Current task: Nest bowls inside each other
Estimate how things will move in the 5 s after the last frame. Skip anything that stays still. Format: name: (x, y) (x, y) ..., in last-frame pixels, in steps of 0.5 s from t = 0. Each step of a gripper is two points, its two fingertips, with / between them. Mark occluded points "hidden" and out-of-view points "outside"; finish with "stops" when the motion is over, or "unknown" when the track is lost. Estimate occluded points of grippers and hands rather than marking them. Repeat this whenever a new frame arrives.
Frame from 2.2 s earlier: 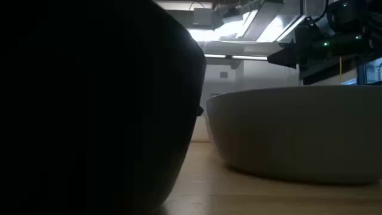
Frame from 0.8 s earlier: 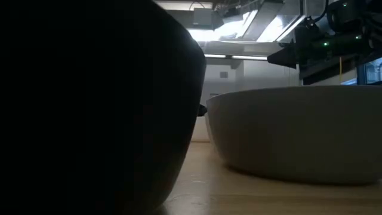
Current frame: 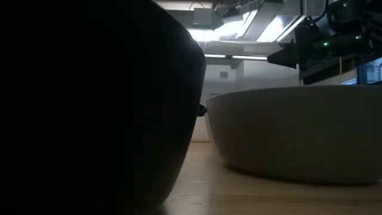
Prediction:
robot's right gripper: (267, 58)/(267, 60) (266, 51)/(267, 53) (267, 51)/(269, 53) (267, 53)/(271, 57) (266, 53)/(272, 61) (286, 68)/(295, 77) (311, 110)/(323, 114) (313, 118)/(324, 121) (314, 118)/(323, 120) (318, 122)/(323, 123) (294, 116)/(297, 119)

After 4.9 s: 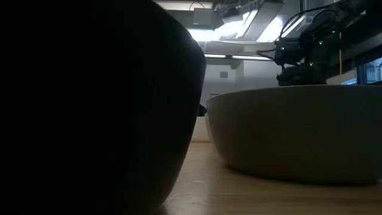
robot's right gripper: (297, 119)/(301, 122) (294, 111)/(295, 113) (308, 116)/(307, 116) (316, 122)/(315, 122) (313, 131)/(313, 132) (296, 121)/(296, 121) (292, 119)/(293, 120) (295, 120)/(295, 119) (302, 125)/(301, 125) (302, 125)/(302, 125) (292, 110)/(292, 110)

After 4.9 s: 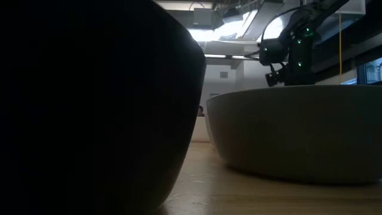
white bowl: hidden hidden (261, 61) (258, 103) hidden hidden hidden hidden hidden hidden hidden
white bowl: (202, 129) (202, 129) (202, 129) (202, 129) (202, 129) (202, 129) (202, 129) (202, 129) (202, 129) (204, 107) (214, 85)
robot's right gripper: (295, 117)/(295, 117) (272, 80)/(272, 80) (255, 79)/(255, 79) (253, 110)/(253, 110) (245, 103)/(244, 105) (227, 92)/(223, 96) (213, 98)/(209, 99) (215, 121)/(210, 121) (212, 122)/(212, 122) (213, 99)/(212, 99) (223, 68)/(223, 68)

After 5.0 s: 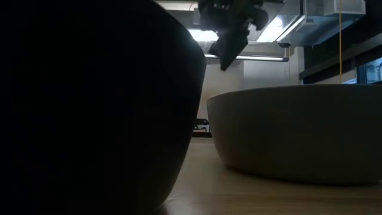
white bowl: (214, 85) (233, 85) (246, 69) (253, 62) (255, 87) (253, 105) hidden hidden hidden hidden hidden
robot's left gripper: (107, 65)/(113, 65) (107, 66)/(113, 65) (107, 66)/(113, 65) (107, 66)/(113, 65) (106, 68)/(112, 67) (106, 69)/(111, 69) (106, 69)/(111, 68) (106, 68)/(112, 67) (109, 68)/(113, 68) (120, 83)/(122, 82) (117, 106)/(119, 107)
robot's right gripper: (223, 68)/(223, 68) (245, 65)/(245, 65) (259, 46)/(259, 46) (269, 29)/(269, 30) (267, 68)/(266, 68) (257, 88)/(256, 89) (247, 87)/(246, 88) (224, 55)/(223, 57) (226, 30)/(226, 31) (228, 45)/(229, 47) (225, 40)/(226, 41)

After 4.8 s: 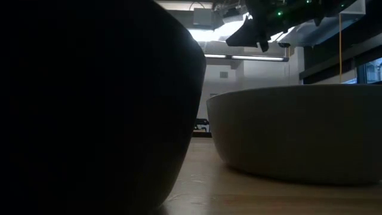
white bowl: hidden hidden hidden hidden hidden hidden hidden hidden (210, 56) (229, 50) (236, 64)
robot's left gripper: (120, 102)/(121, 102) (116, 111)/(117, 112) (113, 118)/(114, 120) (112, 119)/(113, 120) (112, 121)/(112, 121) (126, 108)/(126, 108) (160, 55)/(160, 55) (199, 49)/(199, 49) (203, 46)/(203, 46) (221, 33)/(221, 33) (236, 49)/(236, 49)
robot's right gripper: (226, 41)/(227, 43) (225, 40)/(226, 42) (226, 41)/(226, 43) (227, 44)/(227, 45) (227, 44)/(228, 46) (228, 48)/(229, 49) (238, 44)/(239, 46) (251, 38)/(251, 40) stops

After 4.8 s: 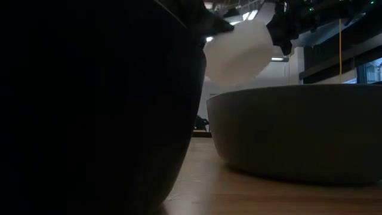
white bowl: (238, 53) (234, 79) (230, 101) stops
robot's left gripper: (233, 32)/(233, 32) (238, 69)/(238, 69) (223, 90)/(223, 90) (227, 85)/(228, 84) (228, 79)/(229, 74) (205, 41)/(206, 35) (168, 31)/(168, 26) (149, 68)/(146, 64) (146, 102)/(142, 102) (142, 122)/(137, 124) (143, 123)/(141, 124)

